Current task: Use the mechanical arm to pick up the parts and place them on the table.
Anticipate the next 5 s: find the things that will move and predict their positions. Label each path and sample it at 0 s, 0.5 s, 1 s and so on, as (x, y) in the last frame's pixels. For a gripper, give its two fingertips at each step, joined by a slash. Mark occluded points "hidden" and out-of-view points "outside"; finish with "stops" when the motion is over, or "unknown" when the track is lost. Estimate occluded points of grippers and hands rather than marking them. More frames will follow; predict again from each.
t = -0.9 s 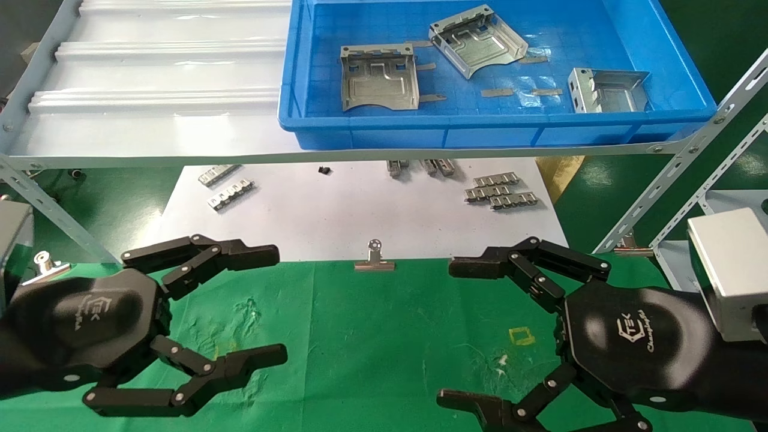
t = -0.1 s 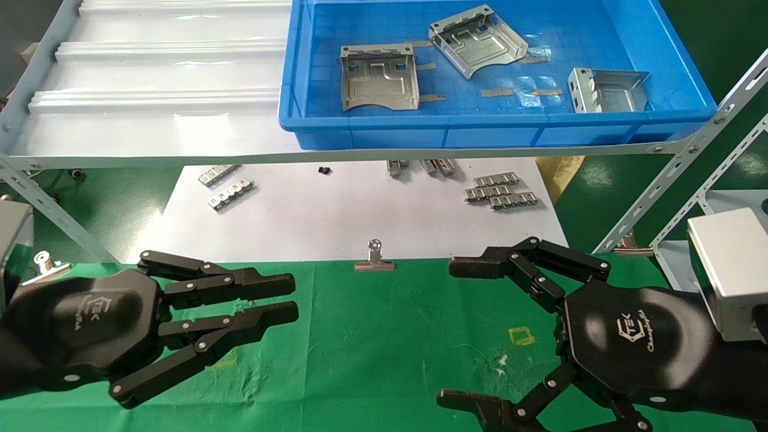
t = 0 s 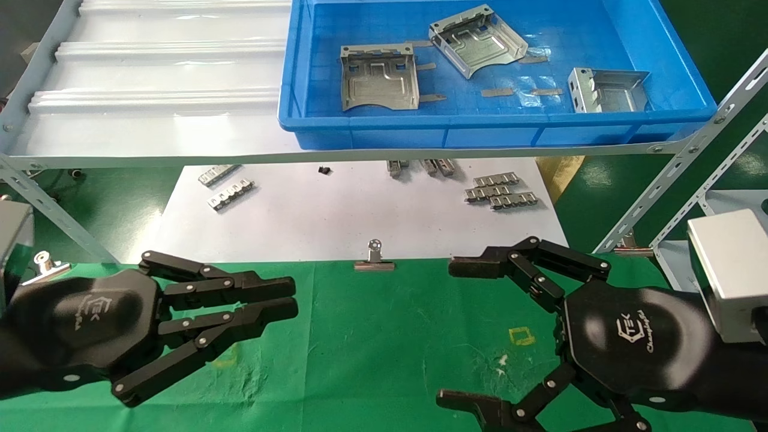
silver metal bracket: (478, 41) (478, 41) (478, 41) (478, 41) (476, 40) (472, 38) hidden (497, 30) (480, 156) (487, 265) (502, 306)
robot's left gripper: (302, 331)/(302, 300) (303, 318)/(303, 312) (303, 318)/(303, 313) (303, 318)/(303, 313) (303, 320)/(303, 311) (298, 344)/(298, 289) (286, 370)/(288, 272) (279, 380)/(283, 265) stops
robot's right gripper: (445, 344)/(455, 251) (430, 100)/(466, 61) (439, 72)/(476, 43) (441, 66)/(473, 45) (431, 70)/(448, 58) (435, 63)/(439, 60) (452, 26)/(453, 24) (472, 69)/(473, 66) (479, 202)/(479, 198) (493, 333)/(492, 329) (516, 365)/(516, 363)

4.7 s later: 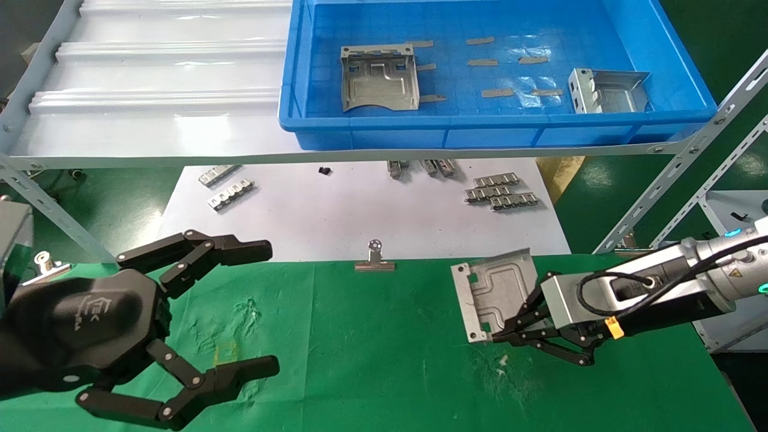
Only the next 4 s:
silver metal bracket: (496, 296) (506, 312) (514, 326) stops
robot's right gripper: (505, 349)/(504, 346) (518, 372)/(517, 369) (522, 377)/(521, 374) (526, 371)/(524, 366) (500, 350)/(497, 329) (493, 343)/(490, 299) (471, 354)/(470, 296) (446, 352)/(449, 289) (439, 356)/(446, 283)

